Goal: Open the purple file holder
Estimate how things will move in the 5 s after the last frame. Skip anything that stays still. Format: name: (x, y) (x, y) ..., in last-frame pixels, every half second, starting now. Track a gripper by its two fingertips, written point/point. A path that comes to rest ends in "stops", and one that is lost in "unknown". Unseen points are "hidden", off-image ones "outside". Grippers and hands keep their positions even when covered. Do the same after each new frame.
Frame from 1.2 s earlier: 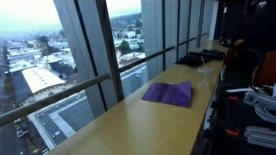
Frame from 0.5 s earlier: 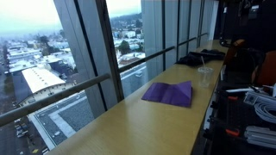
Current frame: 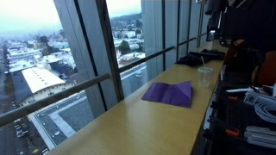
purple file holder: (169, 93) (169, 93) (169, 93) (169, 93) (169, 93) (169, 93) (169, 93) (169, 91) (169, 89) (167, 81) (165, 74)
gripper: (209, 41)/(211, 41) (186, 53)/(184, 53) (179, 63)/(175, 65) (183, 69)/(179, 70) (187, 75)/(183, 76) (187, 80)/(182, 80) (188, 82)/(183, 83) (187, 84)/(185, 84) (185, 79)/(185, 80) (179, 61)/(179, 61) (179, 53)/(179, 53)

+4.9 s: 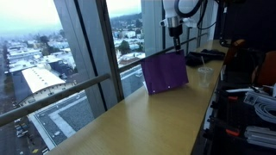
purple file holder: (165, 74) (165, 77) (164, 82) (166, 87) (166, 89) (169, 90) (173, 88) (174, 88) (175, 94) (176, 100) (176, 100)
gripper: (178, 53)/(178, 53) (182, 57)/(182, 57) (188, 60)/(188, 61) (195, 70)/(195, 70) (197, 79)/(197, 79) (202, 86)/(202, 87) (203, 85)/(204, 85) (199, 79)/(199, 83) (197, 74)/(199, 85) (190, 69)/(192, 78) (191, 56)/(195, 55)

